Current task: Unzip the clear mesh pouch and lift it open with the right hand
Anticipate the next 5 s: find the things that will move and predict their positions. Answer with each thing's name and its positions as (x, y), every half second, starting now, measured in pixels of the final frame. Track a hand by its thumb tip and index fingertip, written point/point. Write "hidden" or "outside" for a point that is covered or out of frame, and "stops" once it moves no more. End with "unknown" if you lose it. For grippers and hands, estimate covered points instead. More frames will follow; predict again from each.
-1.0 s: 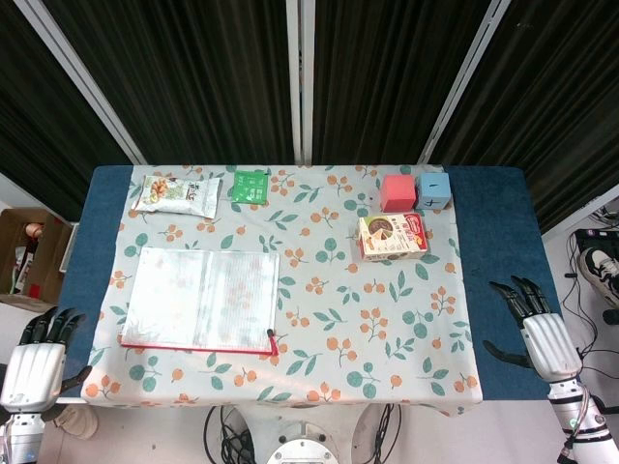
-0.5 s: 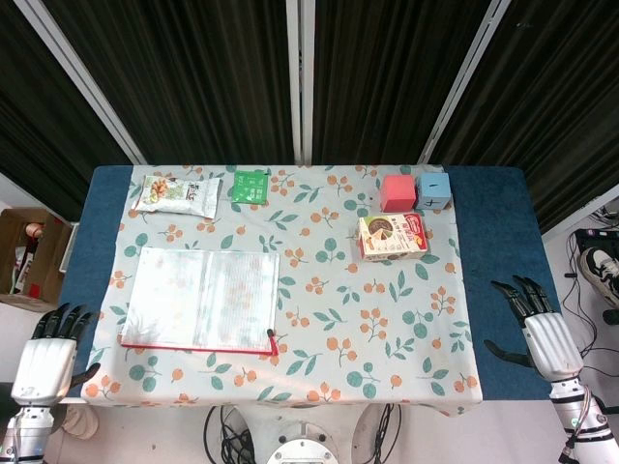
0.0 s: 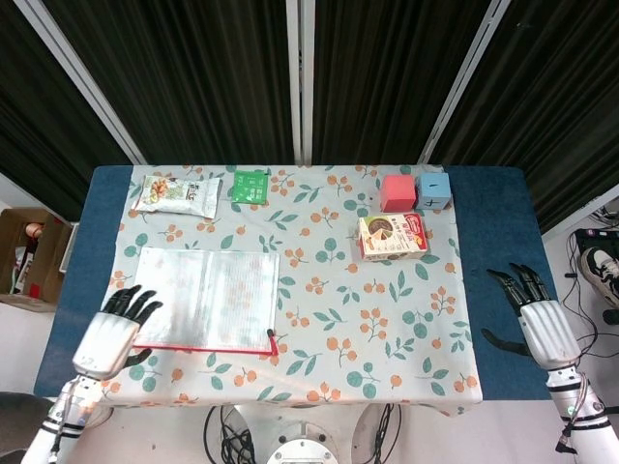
clear mesh pouch with red zipper: (203, 301) (203, 301) (203, 301) (203, 301) (203, 301) (203, 301) (203, 301) (201, 299) (194, 296) (188, 293) (188, 292)
left hand: (151, 350)/(161, 304) (242, 346)/(262, 317) (262, 340)/(279, 320) (273, 337)/(288, 323) (274, 337)/(289, 327) (274, 337)/(288, 330) (269, 334)/(283, 326) (248, 332)/(258, 318) (221, 324)/(226, 310) (208, 320)/(208, 309) (207, 320)/(206, 310)
right hand: (482, 329)/(486, 270) (482, 329)/(486, 270) (487, 332)/(493, 272) (493, 335)/(499, 275) (494, 336)/(502, 276) (495, 337)/(503, 277) (490, 335)/(496, 276) (453, 330)/(444, 273) (385, 326)/(355, 277) (308, 324)/(268, 292) (253, 326)/(221, 301)

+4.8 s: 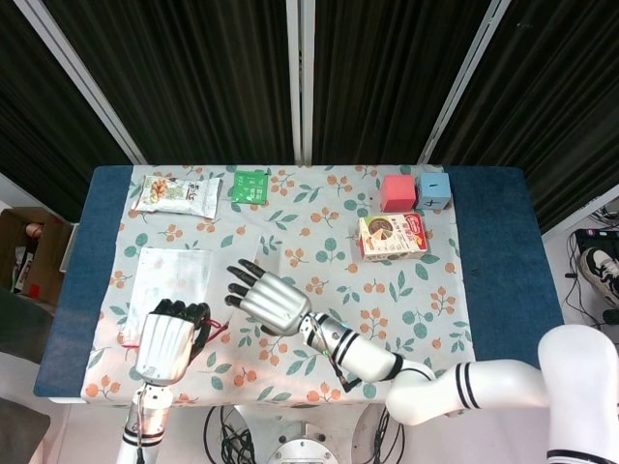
clear mesh pouch with red zipper: (188, 292) (188, 292) (188, 292) (189, 291) (193, 291) (203, 289) (216, 283) (243, 276) (264, 276) (276, 280) (277, 283)
left hand: (207, 320)/(206, 309) (206, 321)/(205, 311) (205, 321)/(204, 311) (203, 319)/(202, 310) (202, 316)/(199, 307) (204, 311)/(201, 304) (200, 314)/(197, 308) (201, 320)/(199, 312) (205, 323)/(204, 315) (194, 324)/(193, 314) (189, 322)/(188, 312)
right hand: (261, 328)/(225, 300) (237, 324)/(214, 304) (231, 324)/(215, 310) (228, 317)/(217, 308) (227, 306)/(220, 299) (226, 286)/(222, 280) (225, 277)/(220, 271) (246, 270)/(242, 264) (280, 273)/(276, 267) (301, 278)/(297, 272) (303, 282)/(298, 277)

